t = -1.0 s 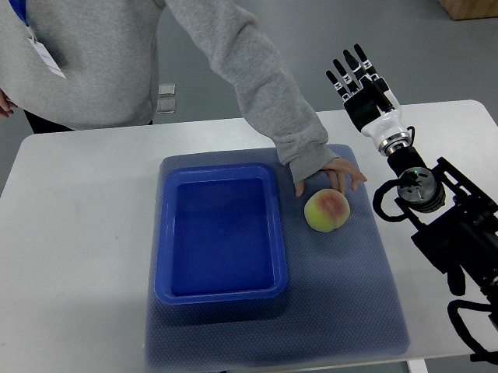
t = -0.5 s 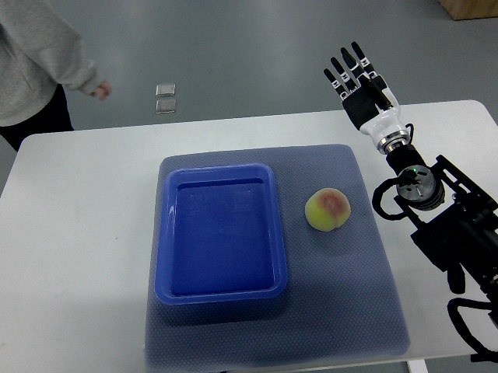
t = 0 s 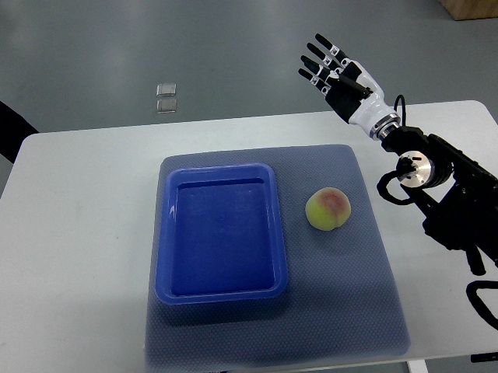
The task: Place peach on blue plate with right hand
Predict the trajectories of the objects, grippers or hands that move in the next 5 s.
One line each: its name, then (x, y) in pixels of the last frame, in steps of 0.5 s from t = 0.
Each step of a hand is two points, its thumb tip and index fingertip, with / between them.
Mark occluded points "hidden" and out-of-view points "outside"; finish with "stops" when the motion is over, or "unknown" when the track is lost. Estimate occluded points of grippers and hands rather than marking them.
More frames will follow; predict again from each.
yellow-red peach: (328, 210) (328, 210) (328, 210) (328, 210) (327, 210) (327, 211) (325, 184) (349, 99) (254, 125) (207, 202) (202, 228)
robot hand: (332, 77)/(317, 36) (349, 132)/(316, 95) (365, 188)/(315, 154) (352, 215)/(307, 182) (342, 222)/(300, 187) (340, 227)/(305, 197) (336, 203)/(304, 174) (363, 123)/(319, 89) (270, 147)/(226, 114) (222, 220)/(184, 190) (217, 244)/(181, 216)

